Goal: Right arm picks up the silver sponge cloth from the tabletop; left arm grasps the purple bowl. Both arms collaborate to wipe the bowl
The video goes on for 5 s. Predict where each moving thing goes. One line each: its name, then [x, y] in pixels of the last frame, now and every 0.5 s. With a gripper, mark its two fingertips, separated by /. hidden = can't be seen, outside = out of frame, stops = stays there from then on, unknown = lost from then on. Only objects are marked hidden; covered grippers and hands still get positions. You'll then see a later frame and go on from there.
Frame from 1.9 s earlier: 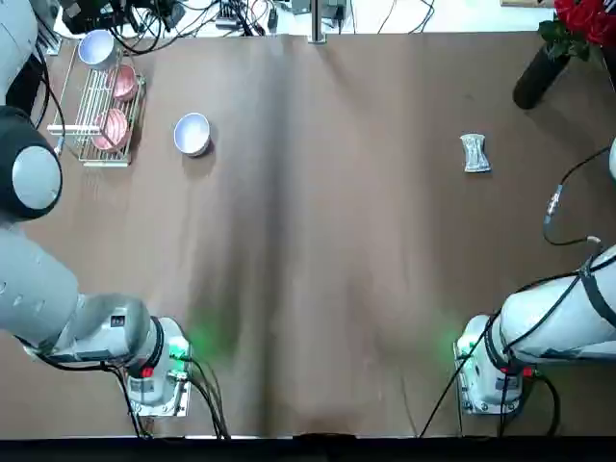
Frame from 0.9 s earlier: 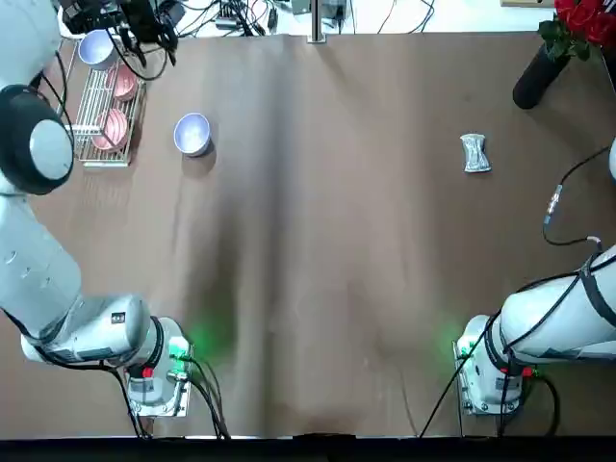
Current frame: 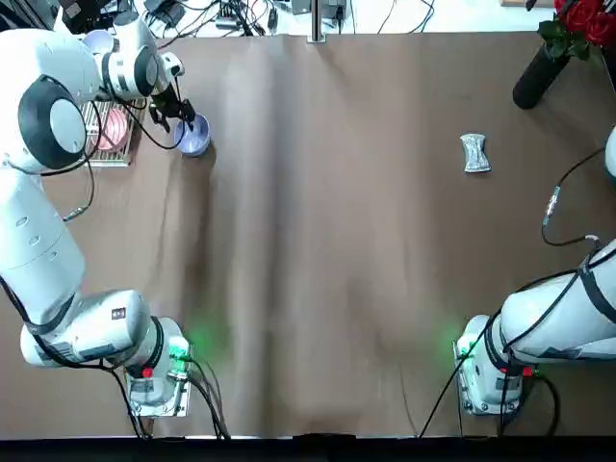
purple bowl: [192, 135] [192, 135] [202, 130] [227, 116] [261, 111] [319, 128] [341, 142] [345, 144] [344, 143] [342, 143] [340, 148]
silver sponge cloth: [475, 153] [475, 153] [475, 153] [475, 153] [475, 153] [475, 154] [475, 154] [472, 145] [443, 121] [414, 105] [374, 101]
left gripper: [167, 132]/[192, 130] [173, 134]/[185, 132] [186, 131]/[191, 129] [211, 120]/[216, 119] [244, 117]/[249, 115] [301, 133]/[305, 131] [323, 149]/[328, 147] [328, 152]/[332, 150] [327, 150]/[331, 148] [326, 151]/[330, 149] [323, 154]/[327, 152]
right gripper: [528, 10]/[558, 16] [491, 67]/[518, 72] [467, 110]/[492, 112] [466, 129]/[486, 131] [466, 144]/[482, 146] [469, 148]/[481, 150] [473, 150]/[479, 152] [472, 141]/[477, 142] [443, 117]/[448, 118] [415, 102]/[420, 103] [376, 99]/[381, 100]

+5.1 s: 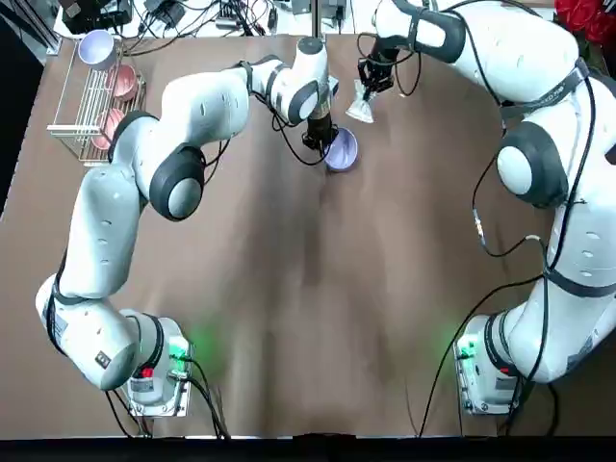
silver sponge cloth: [362, 102] [351, 118] [348, 130] [345, 142] [343, 151] [342, 152] [341, 146] [340, 149] [340, 152] [341, 149] [341, 147]
right gripper: [364, 99]/[369, 100] [352, 115]/[357, 116] [349, 128]/[353, 129] [346, 140]/[351, 141] [343, 150]/[348, 151] [342, 150]/[347, 151] [340, 143]/[345, 144] [340, 148]/[345, 149] [341, 153]/[346, 154] [342, 147]/[346, 148] [342, 143]/[347, 144]

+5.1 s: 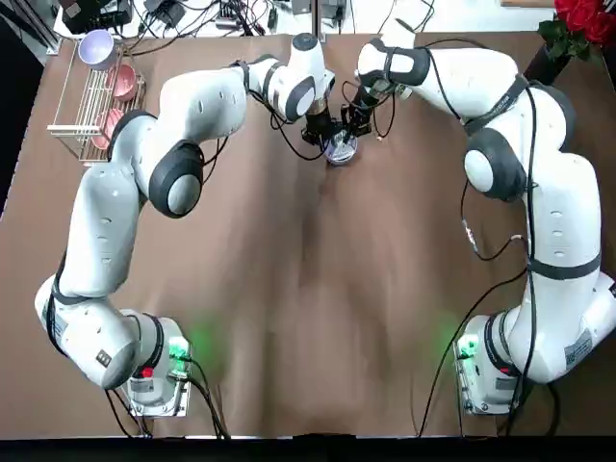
purple bowl: [338, 143] [338, 145] [338, 143] [339, 133] [307, 101] [263, 69] [215, 68] [202, 85] [202, 94] stops
silver sponge cloth: [341, 146] [341, 148] [344, 141] [366, 119] [420, 111] [470, 113] [472, 136] [469, 146] stops
left gripper: [321, 150]/[326, 148] [321, 151]/[325, 149] [321, 150]/[326, 148] [321, 141]/[326, 139] [291, 112]/[295, 109] [250, 83]/[254, 80] [203, 81]/[208, 78] [191, 97]/[196, 94] [191, 107]/[196, 104] [189, 113]/[199, 100] [181, 96]/[195, 75]
right gripper: [343, 142]/[347, 143] [342, 147]/[347, 148] [344, 136]/[348, 137] [366, 115]/[371, 117] [420, 107]/[425, 109] [470, 109]/[475, 111] [471, 130]/[477, 133] [463, 133]/[478, 138] [472, 87]/[496, 92] outside outside

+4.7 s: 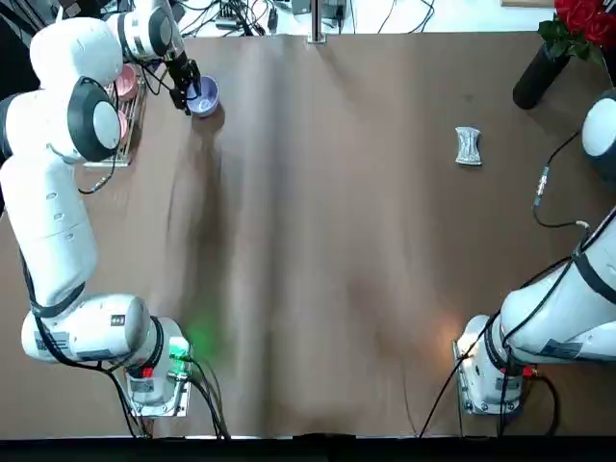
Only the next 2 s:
left gripper: [188, 115]/[200, 95] [174, 79]/[190, 58] [146, 36]/[175, 27] [117, 30]/[146, 24] [100, 26]/[128, 22]

